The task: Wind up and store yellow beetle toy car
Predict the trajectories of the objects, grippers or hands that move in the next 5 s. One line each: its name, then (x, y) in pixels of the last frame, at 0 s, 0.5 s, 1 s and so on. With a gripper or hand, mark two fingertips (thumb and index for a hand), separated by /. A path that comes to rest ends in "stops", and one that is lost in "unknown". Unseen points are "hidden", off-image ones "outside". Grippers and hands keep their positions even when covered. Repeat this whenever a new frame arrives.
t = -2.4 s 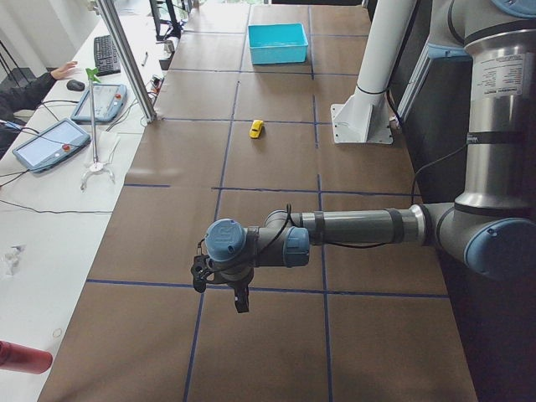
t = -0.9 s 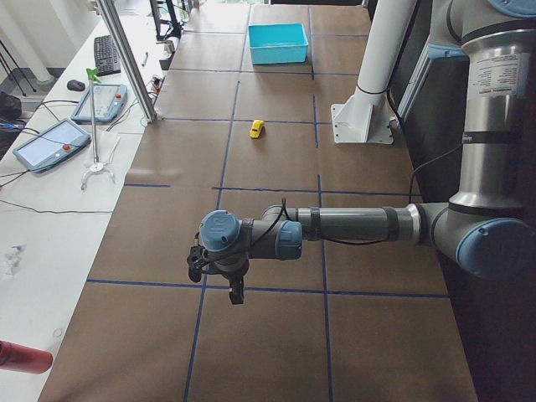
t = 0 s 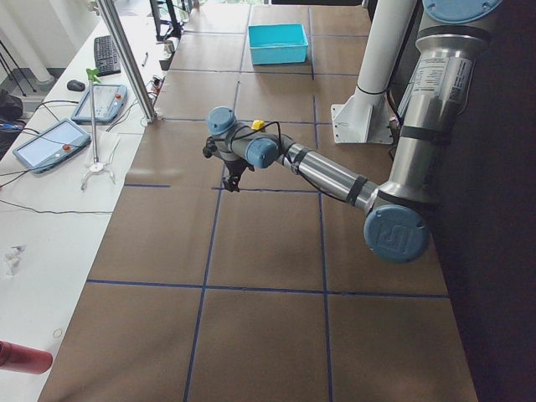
yellow beetle toy car: (256, 129) (256, 129) (256, 129) (256, 129) (256, 129) (256, 129) (256, 129) (256, 129) (256, 129) (259, 123) (262, 117)
robot's left gripper: (238, 189)/(252, 170) (255, 144)/(271, 130) (268, 114)/(286, 104) (270, 99)/(288, 92) (255, 100)/(273, 102) (247, 110)/(264, 114) (249, 119)/(266, 123) (250, 122)/(266, 126) (253, 124)/(262, 127) (254, 120)/(264, 121) (257, 112)/(266, 113)

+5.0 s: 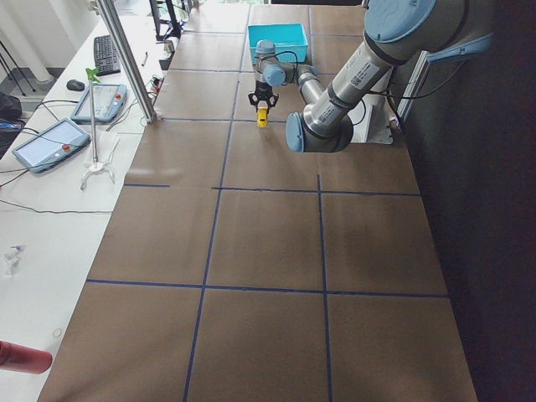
yellow beetle toy car: (262, 117) (264, 115) (264, 116) (264, 117) (264, 118) (264, 120) (264, 122) (264, 125) (264, 128) (264, 130) (265, 133)
robot's left gripper: (257, 112)/(266, 113) (258, 109)/(268, 110) (259, 109)/(269, 110) (259, 111)/(269, 112) (259, 112)/(269, 112) (259, 114)/(268, 114) (259, 117)/(269, 117) (259, 120)/(269, 120) (259, 124)/(269, 124) (260, 127)/(270, 127) (260, 129)/(270, 129)

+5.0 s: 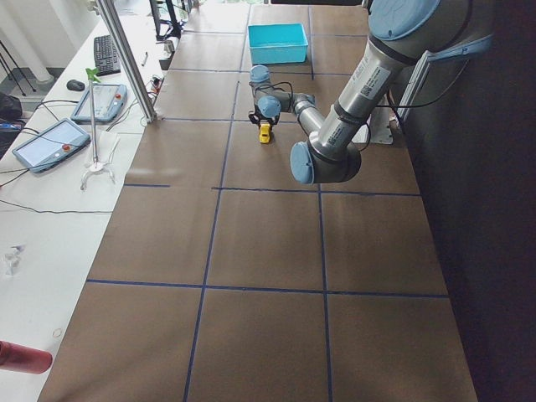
yellow beetle toy car: (265, 133) (269, 111) (273, 89) (274, 79) (275, 70) stops
robot's left gripper: (260, 129)/(270, 129) (256, 127)/(273, 129) (253, 127)/(271, 128) (249, 131)/(267, 132) (242, 136)/(261, 137) (230, 155)/(250, 152) (216, 171)/(237, 163) (211, 210)/(232, 197) (213, 239)/(227, 218) (221, 268)/(229, 240) (224, 277)/(231, 248)
robot's right gripper: (269, 2)/outside (269, 2)/outside (268, 2)/outside (268, 2)/outside (265, 1)/outside (258, 3)/outside (247, 13)/(238, 7) (258, 26)/(246, 21) (270, 42)/(256, 38) (279, 55)/(263, 54) (284, 59)/(268, 59)

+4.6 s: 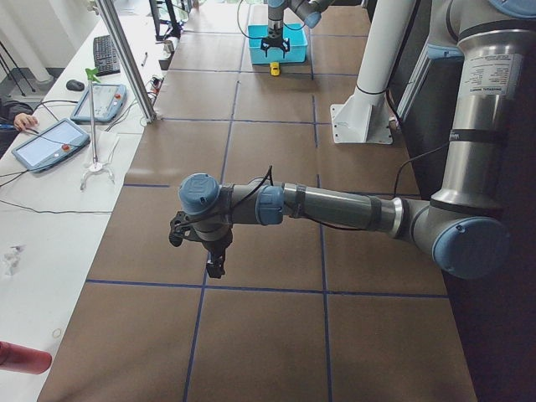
yellow beetle toy car: (276, 69) (276, 69) (276, 69) (276, 69) (276, 66) (276, 61) (277, 49) (279, 35) (278, 37) (277, 44) (277, 46)
robot's right gripper: (281, 57)/(265, 56) (284, 60)/(268, 60) (282, 64)/(266, 65) (282, 66)/(266, 66) (281, 67)/(268, 67) (277, 63)/(270, 63) (277, 38)/(269, 38) (279, 29)/(272, 29) (279, 37)/(272, 37) (278, 45)/(271, 45) (280, 46)/(269, 46)

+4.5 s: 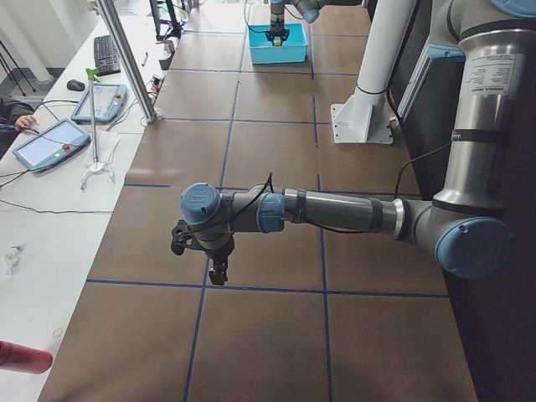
human hand: (22, 131)/(31, 129) (14, 126)/(22, 123) (7, 121)/(14, 118) outside outside outside outside outside outside outside outside
robot's right gripper: (278, 45)/(271, 45) (280, 46)/(269, 46) (279, 38)/(264, 37) (272, 13)/(260, 10) (269, 2)/outside (268, 0)/outside (267, 2)/outside (265, 3)/outside stops

